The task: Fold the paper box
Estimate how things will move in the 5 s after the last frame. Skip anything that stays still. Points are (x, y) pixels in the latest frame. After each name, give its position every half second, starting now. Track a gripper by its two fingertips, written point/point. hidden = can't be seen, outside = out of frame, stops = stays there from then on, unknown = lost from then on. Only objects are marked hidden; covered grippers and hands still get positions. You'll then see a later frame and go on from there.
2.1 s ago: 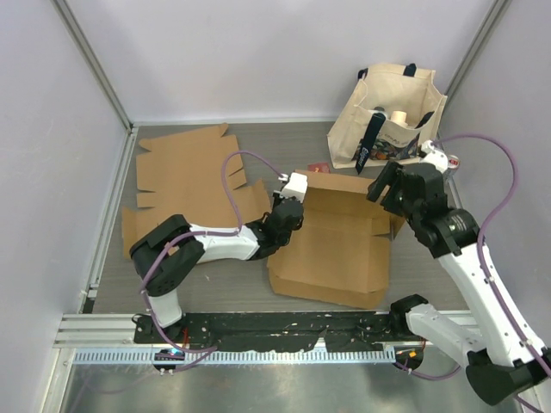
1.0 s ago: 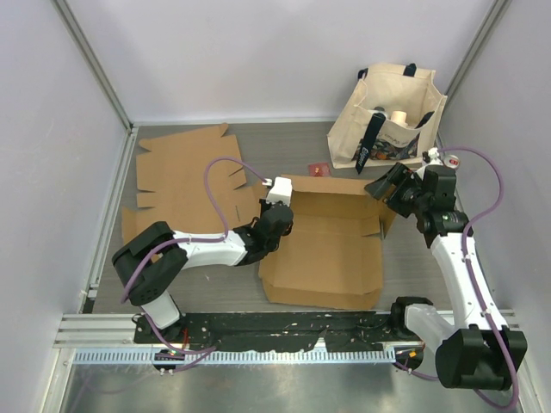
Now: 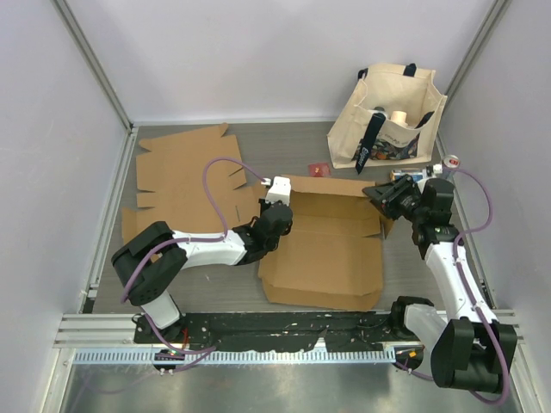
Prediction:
robot's left gripper: (279, 203)/(280, 203) (279, 203)/(280, 204) (279, 204)/(280, 204) (279, 203)/(281, 204) (279, 204)/(281, 204) (283, 203)/(284, 203) (283, 203)/(285, 203) (283, 203)/(284, 203) (283, 203)/(285, 203) (283, 203)/(285, 203) (271, 201)/(291, 204)
robot's right gripper: (365, 190)/(368, 196) (385, 211)/(389, 215) (381, 224)/(381, 224) (385, 227)/(385, 227) (369, 221)/(369, 221) (357, 228)/(357, 228) (366, 224)/(375, 229) (386, 212)/(406, 224) (387, 215)/(400, 221) (392, 215)/(393, 215) (390, 213)/(390, 213)

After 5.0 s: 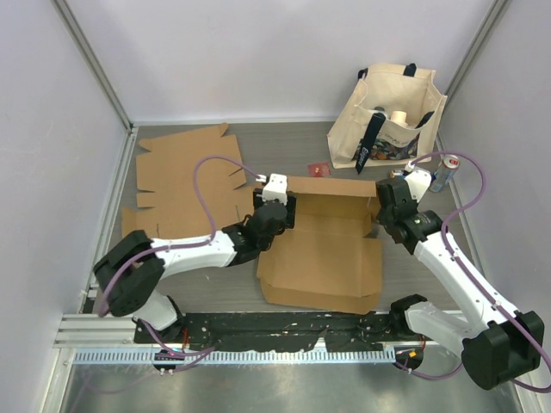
brown cardboard box: (322, 244) (321, 244) (318, 244) (318, 246) (320, 254) (306, 254) (315, 251) (317, 244) (317, 241) stops
robot's left gripper: (271, 201)/(291, 205) (297, 224)/(303, 226) (355, 252)/(357, 254) (362, 260)/(363, 261) (361, 261)/(363, 262) (349, 254)/(360, 265) (355, 259)/(363, 272) (358, 279)/(362, 294) (293, 206)/(314, 216) (268, 201)/(288, 204) (263, 208)/(284, 214)
robot's right gripper: (390, 213)/(391, 213) (387, 214)/(388, 214) (385, 217)/(385, 217) (382, 215)/(382, 216) (370, 220)/(370, 220) (365, 221)/(365, 221) (379, 208)/(380, 208) (381, 208)/(382, 208) (380, 205)/(380, 205) stops

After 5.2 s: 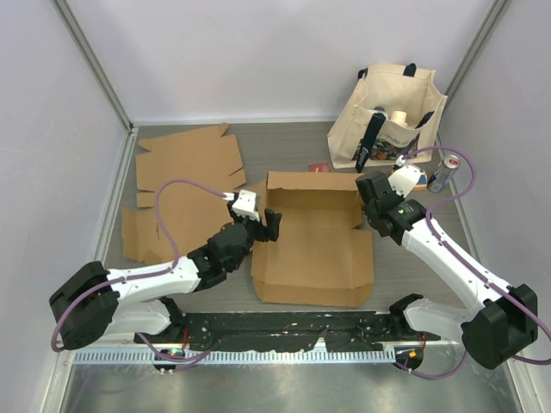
brown cardboard box: (313, 238) (313, 240) (322, 239) (324, 244) (324, 248) (324, 248) (324, 246) (326, 241) (323, 247) (321, 244) (317, 241)
robot's left gripper: (257, 207)/(279, 212) (267, 202)/(273, 203) (274, 206)/(275, 207) (278, 208)/(279, 208) (280, 208)/(282, 208) (279, 208)/(280, 209) (279, 208)/(280, 208) (278, 207)/(279, 207) (280, 207)/(281, 207) (279, 209)/(281, 209) (270, 205)/(272, 205)
robot's right gripper: (377, 205)/(377, 205) (374, 206)/(374, 207) (365, 212)/(365, 212) (335, 212)/(353, 217) (375, 194)/(396, 202) (410, 214)/(425, 228) (372, 218)/(386, 226) (352, 214)/(368, 216) (359, 204)/(380, 206) (364, 206)/(370, 207) (360, 200)/(361, 200)

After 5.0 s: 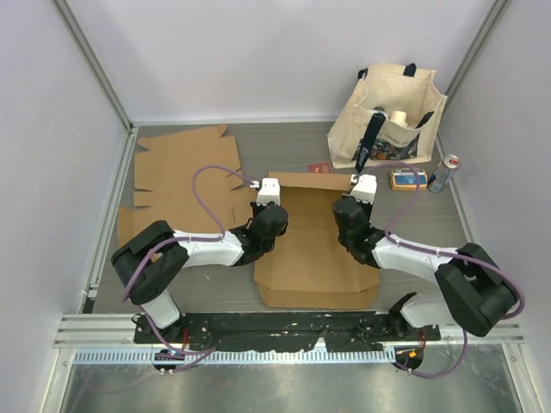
brown cardboard box: (317, 241) (318, 249) (318, 251) (318, 251) (319, 251) (321, 249) (324, 239) (321, 230) (318, 227) (326, 230) (343, 222)
robot's left gripper: (271, 204)/(272, 204) (273, 206)/(283, 207) (261, 208)/(285, 212) (245, 234)/(266, 232) (245, 274)/(256, 272) (265, 268)/(265, 268) (272, 248)/(273, 248) (263, 248)/(263, 248) (261, 247)/(261, 247) (258, 243)/(264, 240) (212, 198)/(232, 196)
robot's right gripper: (360, 200)/(362, 200) (347, 210)/(369, 213) (348, 221)/(371, 225) (349, 222)/(370, 227) (346, 219)/(368, 224) (347, 218)/(369, 222) (348, 194)/(375, 193) (290, 257)/(307, 237) (284, 296)/(295, 271) (294, 270)/(295, 268) (297, 204)/(298, 204)

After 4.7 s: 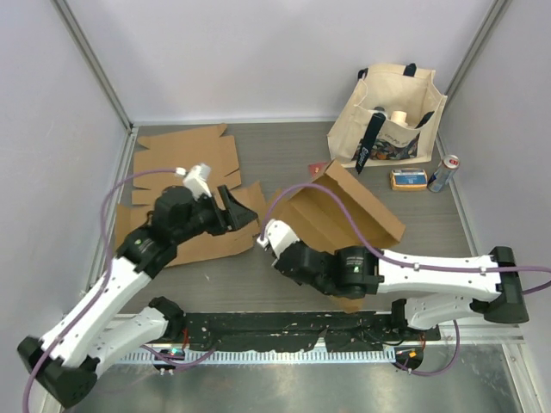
brown cardboard box: (333, 232) (341, 215) (289, 207) (278, 216) (284, 216) (285, 219) (266, 225) (259, 231) (270, 244) stops
robot's left gripper: (239, 217)/(256, 214) (231, 203)/(251, 204) (250, 194)/(273, 210) (250, 196)/(272, 212) (253, 200)/(267, 210) (253, 208)/(253, 208) (222, 215)/(222, 215) (216, 224)/(216, 224) (235, 229)/(235, 229) (238, 230)/(239, 230) (240, 229)/(240, 229)
robot's right gripper: (288, 258)/(288, 257) (308, 180)/(309, 180) (293, 166)/(294, 166) (278, 166)/(278, 166) (280, 171)/(280, 171) (275, 163)/(296, 170) (313, 141)/(342, 142) (298, 170)/(322, 163) (307, 171)/(331, 165) (305, 174)/(326, 168) (311, 173)/(318, 172)

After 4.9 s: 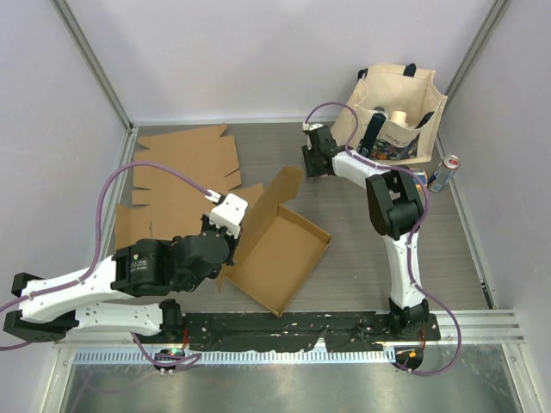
brown cardboard box: (270, 245) (270, 245) (274, 245) (277, 245) (277, 244) (279, 245) (283, 247) (290, 248) (300, 249) (302, 254) (302, 257)
small red packet: hidden (328, 181) (328, 187) (326, 190) (324, 189) (325, 190) (323, 194) (300, 252) (309, 268) (313, 277) (312, 285)
robot's left gripper: (240, 229)/(241, 229) (240, 228)/(241, 228) (246, 226)/(247, 226) (249, 226)/(249, 227) (246, 226)/(246, 226) (247, 228)/(247, 228) (259, 228)/(260, 228) (269, 228)/(270, 228) (272, 221)/(272, 221) stops
robot's right gripper: (310, 173)/(318, 171) (318, 183)/(319, 183) (326, 186)/(342, 186) (320, 180)/(343, 187) (315, 184)/(336, 190) (324, 190)/(338, 194) (326, 190)/(342, 193) (302, 233)/(331, 230) (322, 210)/(346, 199) (319, 183)/(344, 161) (321, 192)/(328, 183)

